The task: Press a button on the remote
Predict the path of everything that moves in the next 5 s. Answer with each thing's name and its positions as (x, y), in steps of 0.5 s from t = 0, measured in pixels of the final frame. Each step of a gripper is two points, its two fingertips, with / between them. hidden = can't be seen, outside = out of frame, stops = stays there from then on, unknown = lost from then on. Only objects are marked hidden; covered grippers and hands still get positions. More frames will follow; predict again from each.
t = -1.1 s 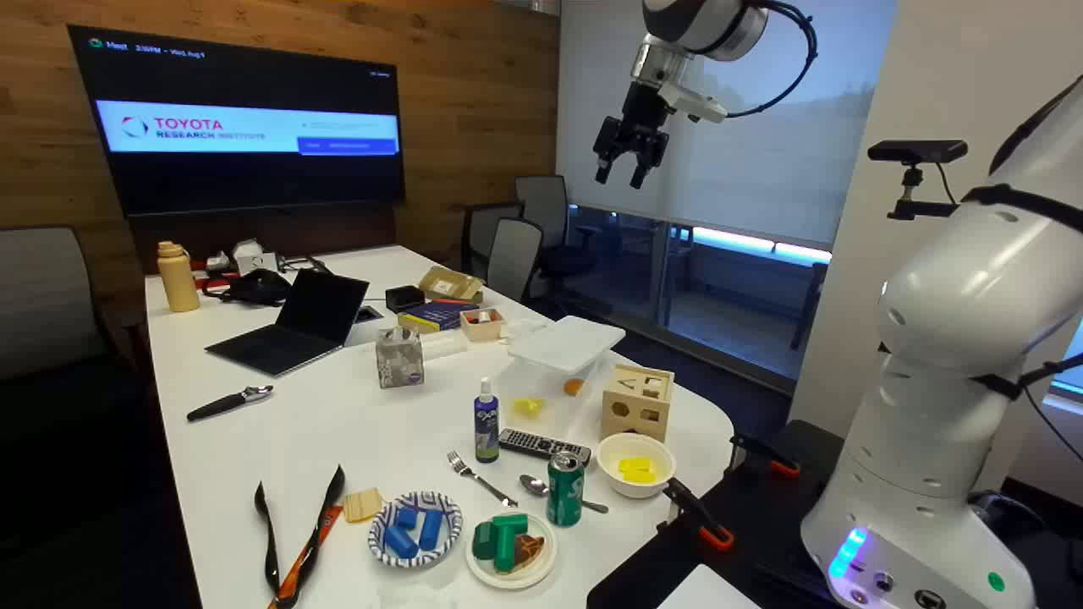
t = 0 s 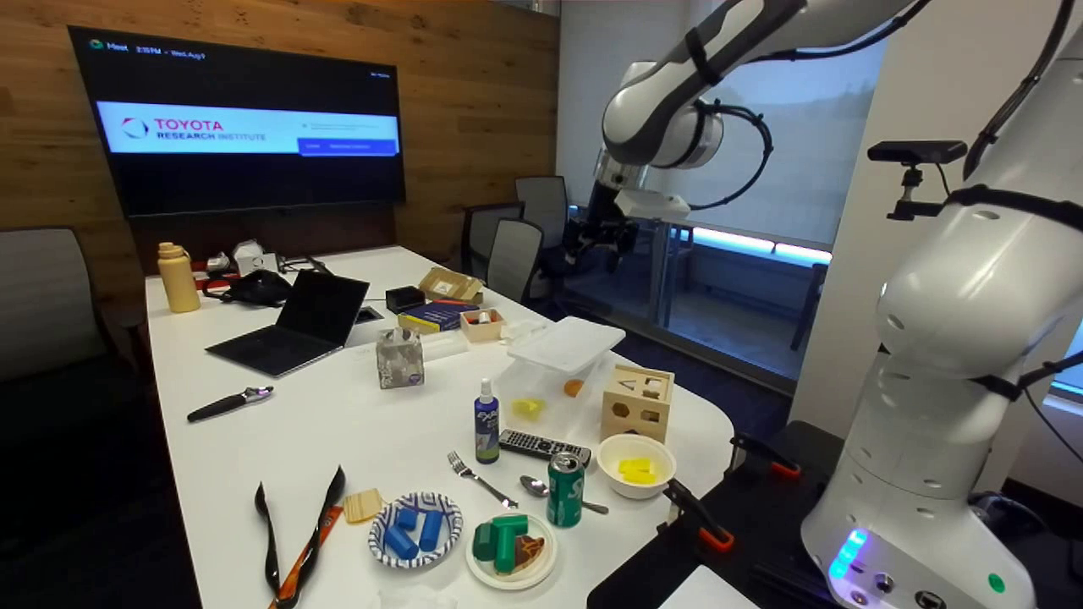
robot gripper: (570, 264)/(611, 272) (559, 336)/(603, 330) (563, 372)/(609, 362) (549, 385)/(593, 379) (540, 402)/(582, 399) (534, 424)/(569, 421) (540, 438)/(554, 436) (542, 443)/(547, 443) (539, 441)/(547, 441) (523, 433)/(541, 432) (507, 417)/(537, 414)

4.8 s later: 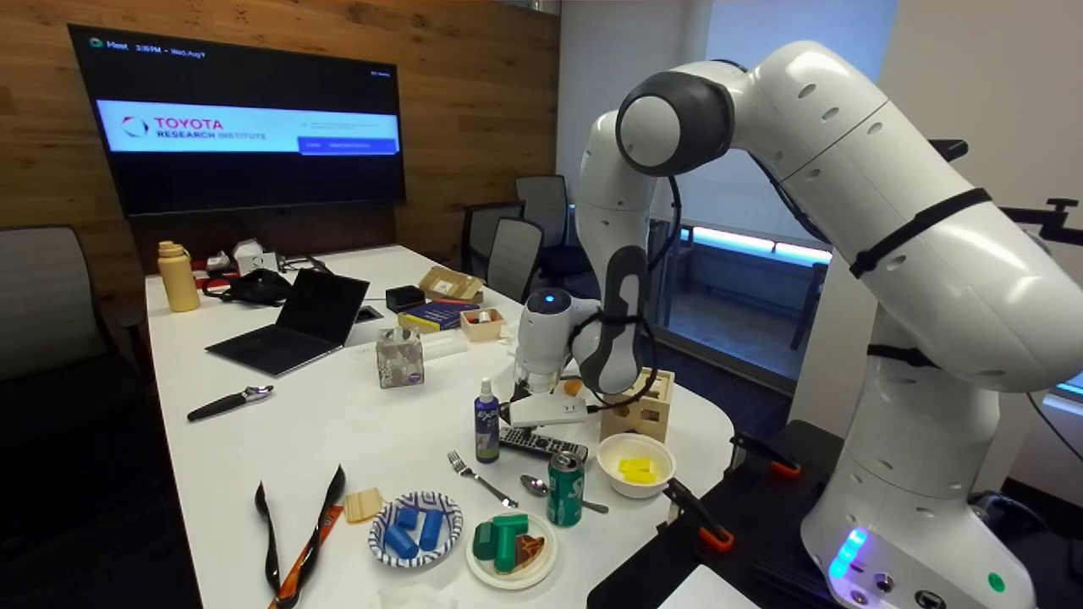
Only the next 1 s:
robot gripper: (513, 428)/(538, 426) (499, 399)/(534, 395) (486, 371)/(530, 363)

